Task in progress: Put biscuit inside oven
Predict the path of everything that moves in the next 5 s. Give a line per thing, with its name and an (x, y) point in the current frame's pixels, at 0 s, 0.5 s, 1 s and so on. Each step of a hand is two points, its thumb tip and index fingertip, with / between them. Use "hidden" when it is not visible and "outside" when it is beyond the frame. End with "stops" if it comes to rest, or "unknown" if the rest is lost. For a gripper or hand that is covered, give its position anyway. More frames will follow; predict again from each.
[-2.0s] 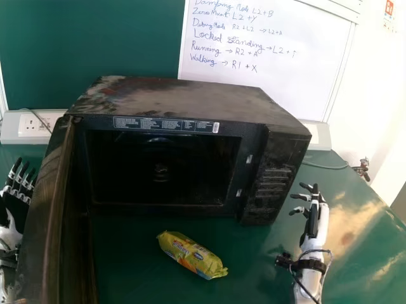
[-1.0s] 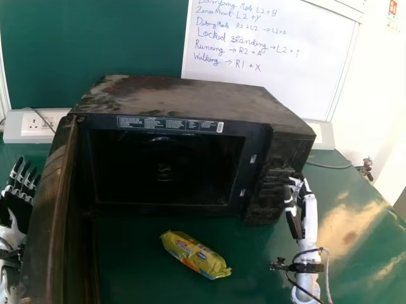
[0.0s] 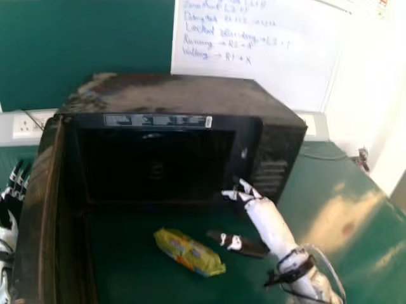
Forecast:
right robot hand: (207, 233)/(221, 196) (200, 235)/(216, 195) (196, 242)/(212, 202) (192, 251)/(209, 213) (186, 257)/(202, 218) (182, 261)/(197, 221) (181, 262)/(195, 222) (178, 268)/(191, 229) (179, 273)/(191, 235) stops

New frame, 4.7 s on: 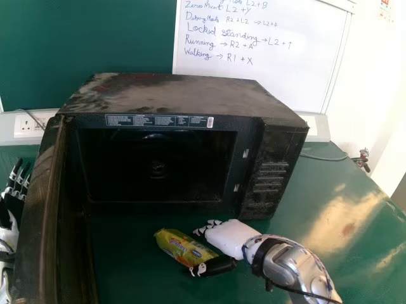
yellow biscuit packet: (189, 252) (187, 252) (185, 251) (185, 249) (187, 245) (188, 244) (188, 244) (193, 239) (197, 235) (197, 229) (193, 222)
right robot hand: (182, 272)/(193, 236) (181, 273)/(195, 237) (179, 274)/(194, 237) (180, 269)/(194, 236) (183, 260)/(195, 236) (183, 257)/(195, 235) (183, 257)/(195, 235) (188, 252)/(201, 231) (193, 248)/(207, 227) (193, 243)/(207, 222) (188, 236)/(203, 215)

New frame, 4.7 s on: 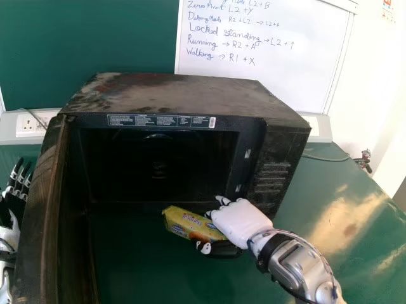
yellow biscuit packet: (196, 226) (191, 219) (181, 209) (171, 200) (169, 191) (170, 180) (167, 173) (167, 171) (167, 170) stops
right robot hand: (192, 241)/(206, 219) (185, 233)/(201, 213) (175, 224)/(191, 203) (166, 215)/(181, 193) (164, 207)/(180, 185) (164, 196)/(180, 176) (161, 188)/(177, 168) (161, 185)/(176, 166) (161, 183)/(176, 164) (160, 183)/(174, 165) (159, 180)/(174, 163)

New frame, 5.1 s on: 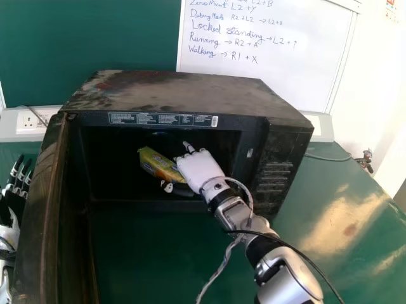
yellow biscuit packet: (166, 167) (166, 169) (166, 166) (164, 173) (163, 176) stops
right robot hand: (159, 180)/(174, 162) (159, 181)/(175, 164) (160, 178)/(176, 160) (159, 183)/(177, 159) (159, 185)/(178, 157) (157, 184)/(174, 154) (161, 191)/(180, 157) (168, 200)/(187, 163) (175, 208)/(194, 171) (189, 214)/(207, 180) (218, 213)/(229, 189)

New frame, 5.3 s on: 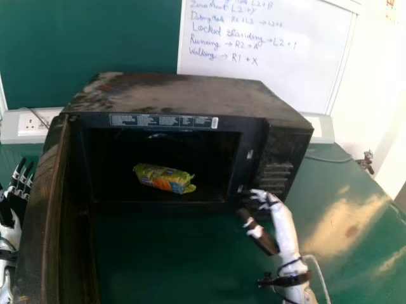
yellow biscuit packet: (164, 179) (162, 182) (158, 181) (155, 181) stops
black microwave door: (56, 223) (60, 224) (56, 224) (52, 224) (51, 223) (52, 222) (59, 223) (82, 223) (111, 221) (140, 219) (140, 219)
left robot hand: (3, 198)/(25, 158) (2, 197)/(24, 158) (1, 198)/(22, 158) (1, 198)/(20, 156) (0, 200)/(12, 148) (0, 205)/(2, 144) (0, 208)/(0, 145) (0, 216)/(6, 154) (0, 227)/(17, 168) (0, 237)/(27, 182) (22, 257)/(86, 208)
right robot hand: (239, 210)/(243, 191) (277, 197)/(274, 189) (298, 199)/(298, 186) (315, 202)/(317, 184) (316, 202)/(318, 186) (314, 202)/(316, 186) stops

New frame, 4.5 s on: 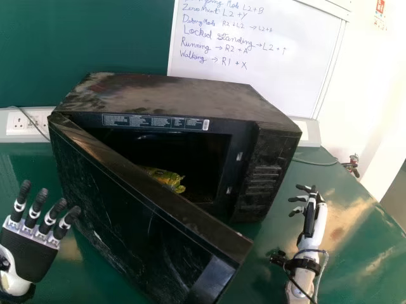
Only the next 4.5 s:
black microwave door: (140, 219) (140, 219) (148, 211) (155, 200) (159, 188) (158, 178) (155, 171) stops
left robot hand: (0, 237)/(27, 182) (22, 257)/(86, 208) (48, 267)/(132, 229) (89, 264)/(150, 227) (124, 254)/(159, 216) (135, 235)/(154, 196) (139, 213)/(151, 181) (143, 198)/(152, 171) (145, 195)/(155, 168) (140, 200)/(154, 172)

